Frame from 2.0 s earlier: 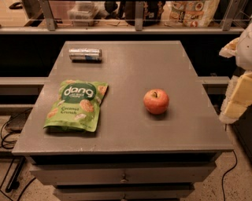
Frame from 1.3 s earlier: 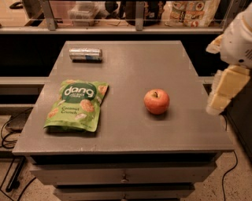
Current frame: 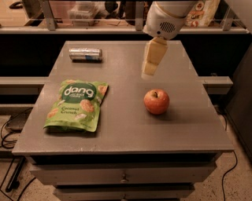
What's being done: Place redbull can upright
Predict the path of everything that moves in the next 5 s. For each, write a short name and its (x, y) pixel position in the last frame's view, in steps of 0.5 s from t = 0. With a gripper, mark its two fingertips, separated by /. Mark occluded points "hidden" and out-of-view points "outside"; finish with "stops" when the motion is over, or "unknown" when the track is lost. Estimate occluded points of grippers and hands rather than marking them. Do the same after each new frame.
robot gripper with yellow fingers: (146, 77)/(145, 31) (134, 73)/(135, 30) (118, 66)/(120, 27) (105, 62)/(107, 26) (98, 60)/(100, 25) (93, 62)/(95, 27) (82, 64)/(85, 31) (78, 65)/(82, 34) (74, 67)/(79, 37) (72, 69)/(77, 41) (73, 71)/(78, 44)

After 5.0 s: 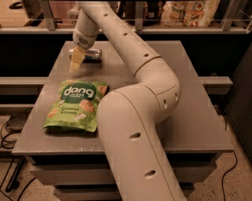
silver and blue Red Bull can: (85, 55) (85, 58) (86, 52) (89, 46) (97, 44) (105, 42) (105, 42) (112, 42) (122, 41) (131, 41) (140, 41)
robot gripper with yellow fingers: (73, 71)/(78, 44) (75, 67)/(78, 50) (76, 59)/(79, 47) (79, 54)/(82, 40) (85, 51)/(89, 38) (92, 48)/(96, 35) (92, 48)/(96, 35) (99, 46)/(102, 34) (108, 44)/(111, 32) (118, 42)/(121, 30) (127, 40)/(131, 29)

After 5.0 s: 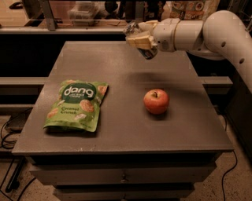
silver and blue Red Bull can: (140, 41) (147, 40) (156, 39) (161, 38) (166, 39) (171, 44) (175, 50) (176, 54) (177, 58) (177, 61) (180, 63)
robot gripper with yellow fingers: (127, 40)/(131, 29) (134, 39)/(139, 27) (142, 38)/(147, 26) (148, 36)/(153, 25) (154, 35)/(159, 24) (160, 39)/(166, 29) (165, 45)/(172, 35) (166, 48)/(174, 39) (167, 52)/(176, 43) (168, 56)/(177, 47) (172, 58)/(181, 50)

